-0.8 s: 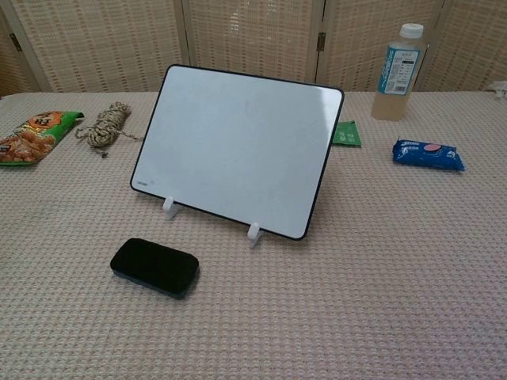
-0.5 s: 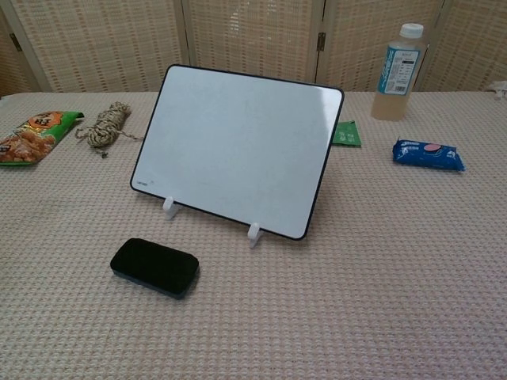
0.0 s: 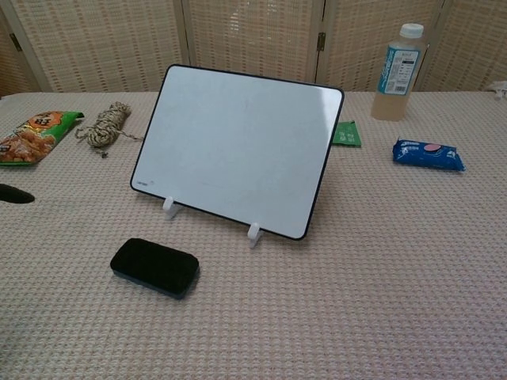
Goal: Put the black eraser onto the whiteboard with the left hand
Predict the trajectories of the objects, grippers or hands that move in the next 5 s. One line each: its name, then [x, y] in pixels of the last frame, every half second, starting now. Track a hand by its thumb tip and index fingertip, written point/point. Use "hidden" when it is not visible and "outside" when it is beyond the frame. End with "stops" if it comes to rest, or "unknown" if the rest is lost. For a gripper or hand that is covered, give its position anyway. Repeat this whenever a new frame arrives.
black eraser: [154, 268] [154, 268] [154, 268] [154, 268] [155, 261] [182, 200] [214, 147] [222, 137] [230, 145] stops
left robot hand: [0, 279]/[33, 199] [42, 300]/[108, 224] [84, 290]/[137, 229] [118, 282]/[160, 236] [126, 270]/[156, 238] [155, 216]/[176, 178] [192, 168]/[204, 128] [204, 158]/[213, 121] [210, 164]/[220, 127] [200, 171]/[212, 117] [190, 176]/[204, 109]

